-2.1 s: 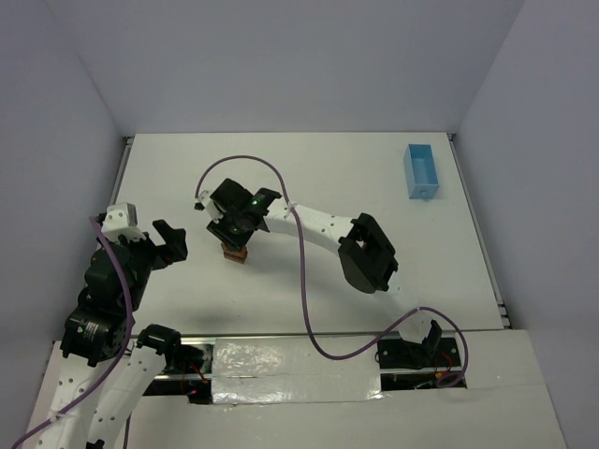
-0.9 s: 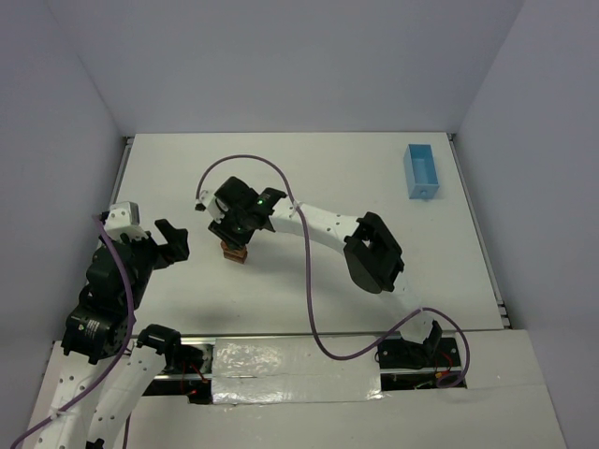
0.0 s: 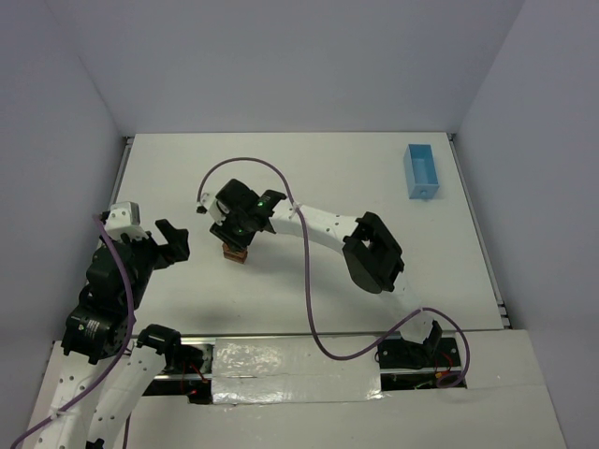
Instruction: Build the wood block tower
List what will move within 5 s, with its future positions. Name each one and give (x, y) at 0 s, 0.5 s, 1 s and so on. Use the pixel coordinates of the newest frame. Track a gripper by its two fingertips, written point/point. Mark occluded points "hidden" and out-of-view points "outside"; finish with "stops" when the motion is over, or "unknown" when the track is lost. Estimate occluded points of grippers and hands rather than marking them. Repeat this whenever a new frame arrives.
right gripper: (225, 242)/(243, 249) (225, 242)/(243, 249) (224, 241)/(242, 249) (224, 241)/(242, 249) (222, 241)/(242, 250) (234, 231)/(257, 238) (271, 203)/(294, 201) (284, 203)/(306, 199) (284, 210)/(306, 205) (285, 211)/(305, 207) (290, 215)/(306, 212)

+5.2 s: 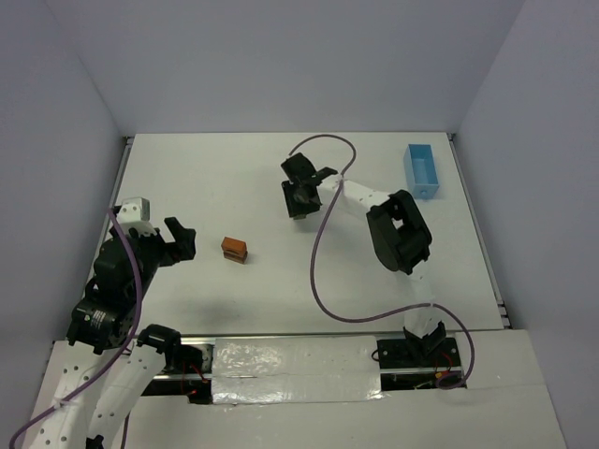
olive green wood block: (299, 214) (267, 245) (262, 270) (245, 274) (243, 271) (239, 267) (232, 258) (223, 247) (212, 243) (204, 243) (202, 241)
left gripper: (168, 219)/(194, 230) (184, 220)/(223, 238) (236, 254)/(241, 259) (239, 262)/(239, 268) (241, 265)/(241, 270) (238, 264)/(239, 270) (234, 257)/(236, 264) (227, 247)/(229, 253) (217, 241)/(220, 249) (207, 236)/(211, 248) (206, 234)/(209, 247)
right gripper: (292, 216)/(306, 213) (262, 251)/(273, 236) (258, 282)/(262, 258) (240, 285)/(244, 263) (237, 283)/(241, 260) (231, 280)/(236, 257) (227, 281)/(238, 246) (222, 279)/(247, 242) (212, 267)/(244, 242) (203, 255)/(232, 235) (196, 257)/(225, 235)

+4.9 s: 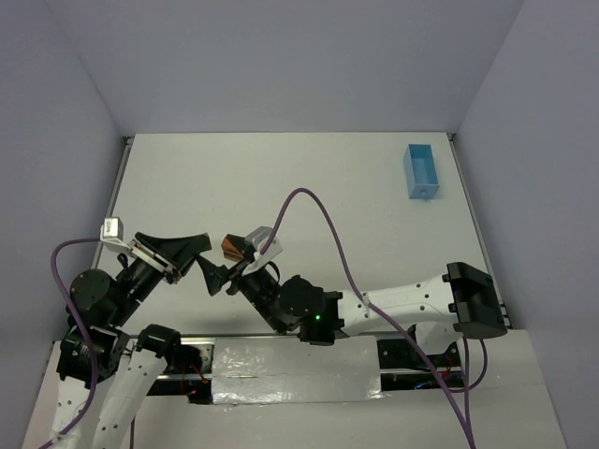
olive green wood block: (202, 241) (200, 240) (193, 232) (199, 236) (212, 227) (231, 239) (235, 268) (234, 274) (233, 270) (231, 267) (230, 262)
left gripper: (206, 234)/(210, 247) (205, 233)/(209, 246) (196, 224)/(201, 237) (201, 229)/(207, 242) (211, 244)/(213, 249) (209, 246)/(211, 251) (226, 252)/(226, 257) (231, 259)/(231, 265) (232, 262)/(232, 268) (231, 258)/(231, 265) (233, 254)/(232, 260)
right gripper: (197, 256)/(227, 236) (193, 257)/(218, 234) (190, 248)/(203, 233) (196, 250)/(207, 237) (211, 240)/(222, 226) (231, 250)/(239, 235) (240, 280)/(243, 262) (239, 285)/(241, 266) (236, 282)/(239, 261) (234, 279)/(236, 255) (231, 272)/(234, 250)

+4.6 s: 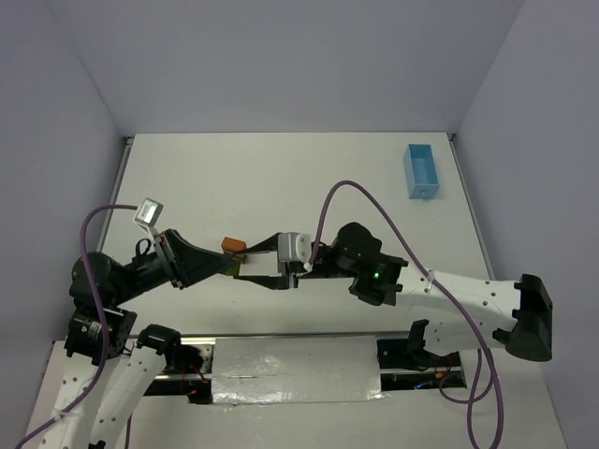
olive green wood block: (230, 266) (230, 261) (230, 260) (230, 260) (230, 260) (230, 260) (230, 260) (230, 259) (231, 258) (235, 251) (236, 249)
left gripper: (231, 257)/(231, 264) (233, 253)/(232, 259) (232, 252)/(231, 258) (232, 252)/(231, 258) (234, 252)/(233, 258) (234, 252)/(233, 258) (233, 251)/(232, 258) (232, 251)/(231, 257) (221, 246)/(230, 254) (155, 217)/(217, 236) (120, 222)/(159, 227)
right gripper: (234, 278)/(235, 254) (230, 270)/(233, 249) (226, 269)/(230, 249) (226, 269)/(230, 248) (226, 268)/(230, 244) (227, 268)/(230, 244) (227, 268)/(231, 247) (227, 268)/(231, 249) (228, 267)/(232, 248) (233, 259)/(237, 241) (233, 256)/(237, 241)

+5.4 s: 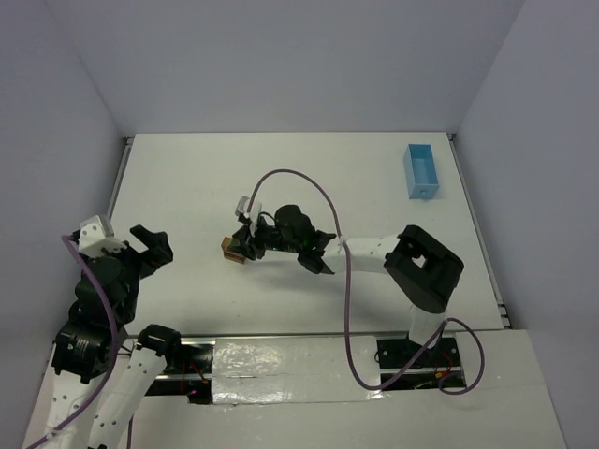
left gripper: (133, 227)/(165, 235) (140, 225)/(170, 233) (143, 224)/(173, 233) (145, 223)/(174, 232) (146, 222)/(175, 232) stops

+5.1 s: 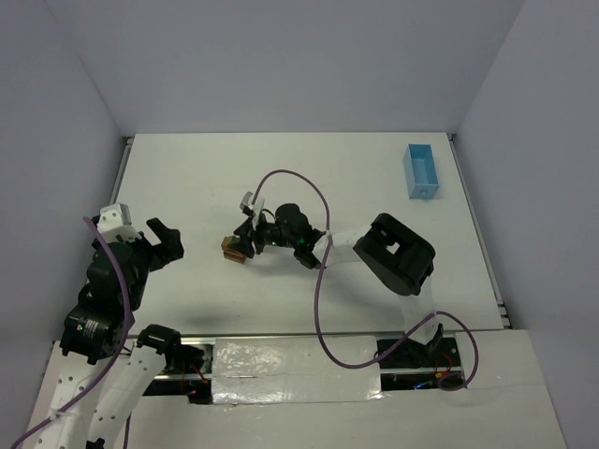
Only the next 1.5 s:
left gripper: (150, 220)/(178, 231) (151, 218)/(178, 231) (139, 219)/(163, 231) (133, 222)/(157, 234)
right gripper: (229, 247)/(235, 231) (239, 245)/(254, 217) (312, 215)/(342, 201) (377, 235)/(403, 226)

